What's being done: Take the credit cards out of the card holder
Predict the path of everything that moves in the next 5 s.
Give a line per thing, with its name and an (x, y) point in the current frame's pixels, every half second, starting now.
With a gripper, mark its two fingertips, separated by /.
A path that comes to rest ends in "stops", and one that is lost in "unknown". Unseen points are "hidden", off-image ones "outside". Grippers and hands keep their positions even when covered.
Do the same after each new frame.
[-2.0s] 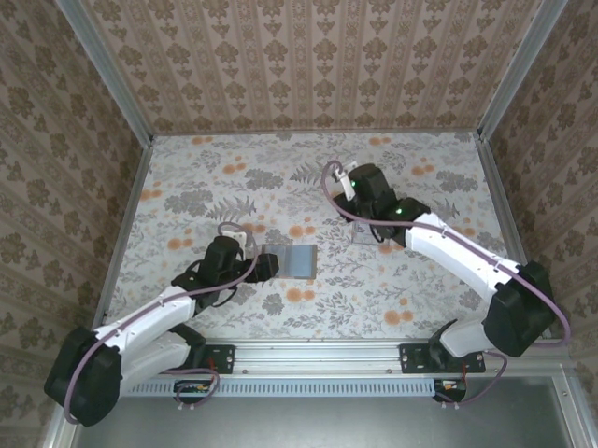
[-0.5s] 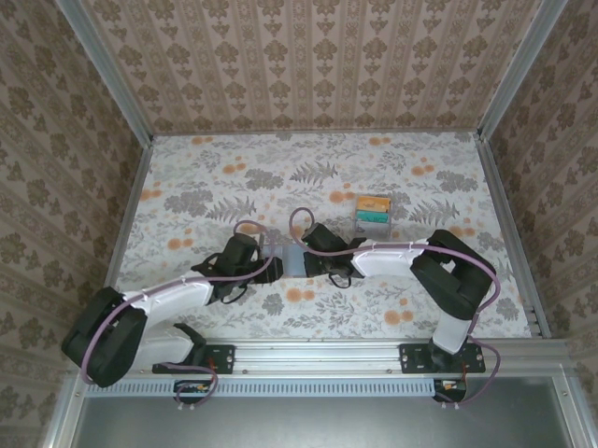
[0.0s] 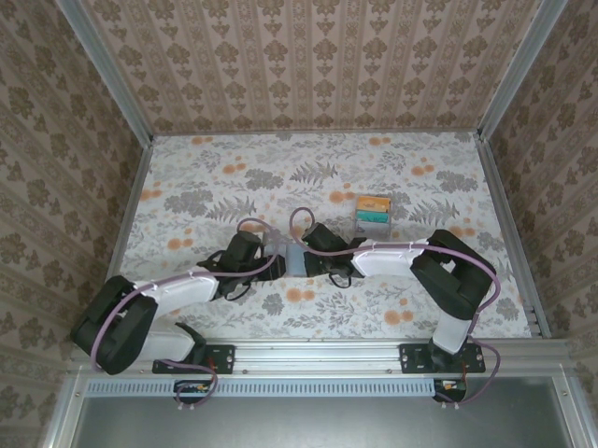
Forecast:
robot's left gripper: (264, 266)/(281, 265) (275, 263)/(294, 262) (288, 260)/(303, 260) (290, 255)/(303, 255) (266, 259)/(266, 259) (266, 263)/(266, 263) stops
robot's right gripper: (311, 262)/(312, 262) (311, 262)/(312, 261) (319, 259)/(320, 259) (318, 253)/(320, 253) (292, 255)/(295, 255) (283, 259)/(287, 260) (283, 262)/(288, 262) (282, 262)/(287, 262) (283, 260)/(284, 260) stops

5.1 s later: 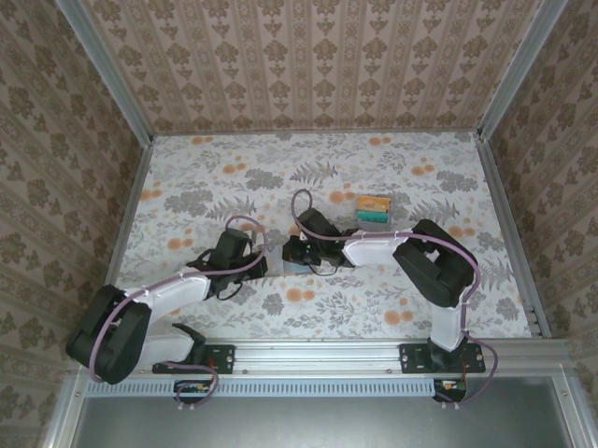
white credit card: (274, 257) (274, 256) (274, 256) (274, 256) (277, 255) (278, 254) (279, 254) (282, 254) (306, 245) hidden hidden
robot's left gripper: (264, 265)/(264, 265) (260, 268)/(261, 268) (261, 267)/(261, 267) (262, 266)/(262, 266) (262, 266)/(262, 266) (262, 266)/(262, 266) (263, 265)/(263, 265) (263, 265)/(263, 265) (262, 265)/(262, 265) (259, 262)/(267, 261) (249, 259)/(273, 257)
robot's right gripper: (284, 256)/(286, 256) (282, 259)/(287, 259) (281, 259)/(286, 260) (279, 259)/(284, 260) (283, 258)/(284, 259) (291, 257)/(292, 258) (286, 256)/(290, 258) (290, 257)/(290, 257) (309, 249)/(310, 249) (329, 232)/(330, 231) (358, 227)/(358, 226)

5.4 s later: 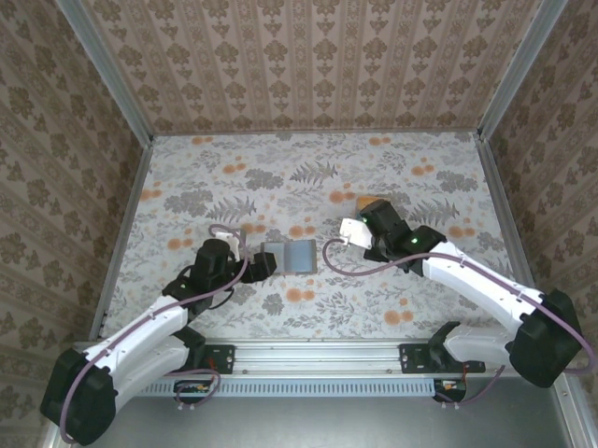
robot's left gripper: (249, 261)/(273, 259) (248, 260)/(272, 258) (247, 260)/(272, 258) (246, 260)/(272, 257) (246, 260)/(272, 257) (246, 260)/(271, 258) (250, 261)/(268, 259) (254, 269)/(267, 268) (256, 273)/(269, 271) (258, 269)/(270, 268) (260, 267)/(272, 266)
robot's right gripper: (371, 235)/(371, 234) (377, 237)/(378, 236) (375, 230)/(375, 230) (373, 232)/(373, 231) (369, 230)/(371, 220) (369, 220)/(375, 207) (348, 217)/(360, 209) (322, 250)/(327, 248) (316, 260)/(320, 260) stops

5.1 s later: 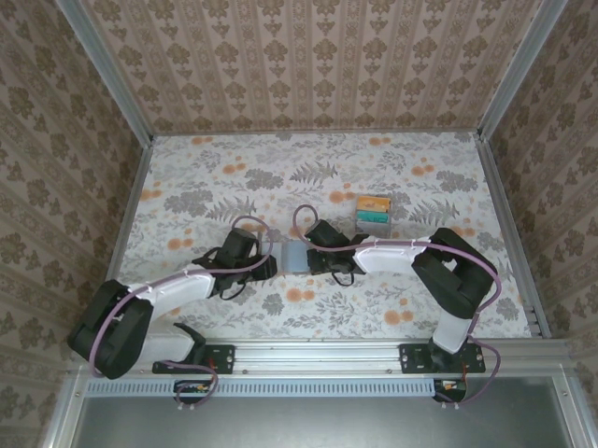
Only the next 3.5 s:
robot's left gripper: (261, 268)/(273, 266) (269, 266)/(281, 265) (270, 253)/(282, 252) (221, 237)/(255, 232) (177, 236)/(212, 226) (154, 230)/(187, 220) (163, 220)/(195, 213) (173, 217)/(205, 213)
robot's right gripper: (314, 262)/(317, 262) (311, 262)/(314, 262) (311, 260)/(316, 259) (335, 234)/(359, 229) (389, 222)/(426, 223) (420, 213)/(454, 221) (414, 205)/(447, 212) (407, 203)/(440, 207)

